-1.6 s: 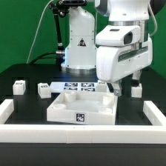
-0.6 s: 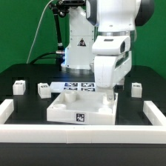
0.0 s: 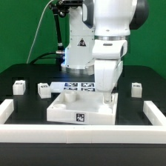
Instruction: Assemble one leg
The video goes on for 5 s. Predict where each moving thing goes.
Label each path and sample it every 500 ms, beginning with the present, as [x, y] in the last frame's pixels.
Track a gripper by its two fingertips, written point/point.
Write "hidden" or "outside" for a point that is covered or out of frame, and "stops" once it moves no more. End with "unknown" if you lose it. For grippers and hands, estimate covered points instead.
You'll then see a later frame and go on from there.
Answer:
white square tabletop: [84, 107] [84, 107] [84, 107] [84, 107] [82, 107] [88, 108] [96, 110] [99, 110] [110, 113] [119, 116] [119, 116]
gripper: [110, 101]/[114, 93] [96, 98]/[100, 90] [89, 103]/[94, 94] [90, 101]/[93, 96] [92, 99]/[92, 98] [92, 99]/[92, 98] [99, 101]/[98, 100] [98, 101]/[98, 100] [106, 104]/[106, 103] [116, 106]/[115, 106] [116, 108]/[114, 104]

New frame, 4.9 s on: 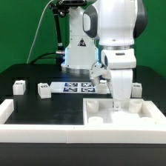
gripper: [116, 107]/[115, 105] [117, 110]/[114, 102] [116, 88]/[114, 83] [114, 82]/[116, 77] [111, 82]/[125, 78] [117, 83]/[138, 81] [120, 82]/[143, 82] [121, 81]/[143, 81] [126, 78]/[147, 79] [124, 81]/[144, 82] [125, 88]/[145, 90]

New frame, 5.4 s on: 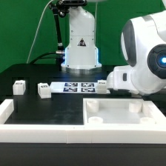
white table leg: [137, 90] [136, 85] [135, 81] [134, 77] [135, 74] [135, 70] [134, 68] [134, 66] [138, 69] [143, 70] [146, 75]
gripper: [126, 90]/[146, 91] [131, 91]/[141, 91] [132, 91]/[141, 91] [131, 73]/[140, 73] [134, 75]/[144, 75] [128, 65]/[139, 65] [130, 67]/[140, 67] [129, 63]/[140, 62] [131, 65]/[142, 64] [138, 66]/[150, 64] [137, 68]/[149, 67]

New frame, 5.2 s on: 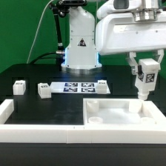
white table leg: [147, 78] [154, 83] [154, 88] [153, 96] [152, 101] [151, 105] stops
gripper: [140, 73]/[152, 72] [148, 77]/[160, 76] [147, 84]/[159, 82] [146, 91]/[159, 89] [145, 96]/[157, 94] [144, 102]/[156, 100] [142, 102]/[158, 100] [137, 103]/[163, 100] [137, 94]/[164, 91] [137, 96]/[165, 91] [139, 102]/[160, 97]

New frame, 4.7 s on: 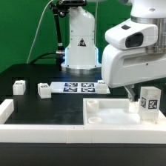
gripper: [136, 97]/[163, 91] [143, 101]/[156, 98] [143, 101]/[157, 99] [143, 100]/[158, 101] [144, 99]/[156, 103] [137, 98]/[164, 104] [136, 102]/outside [142, 107]/outside [147, 104]/[158, 101] [146, 104]/[158, 101] [141, 104]/[156, 104]

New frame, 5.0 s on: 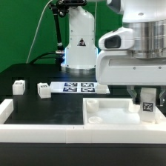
gripper: [141, 104]/[156, 104] [139, 103]/[153, 105] [136, 102]/[156, 106] [135, 103]/outside [138, 107]/[165, 101] [143, 107]/[158, 102] [144, 107]/[156, 104] [141, 106]/[155, 107] [140, 105]/[152, 108] [139, 104]/[154, 109] [140, 102]/outside

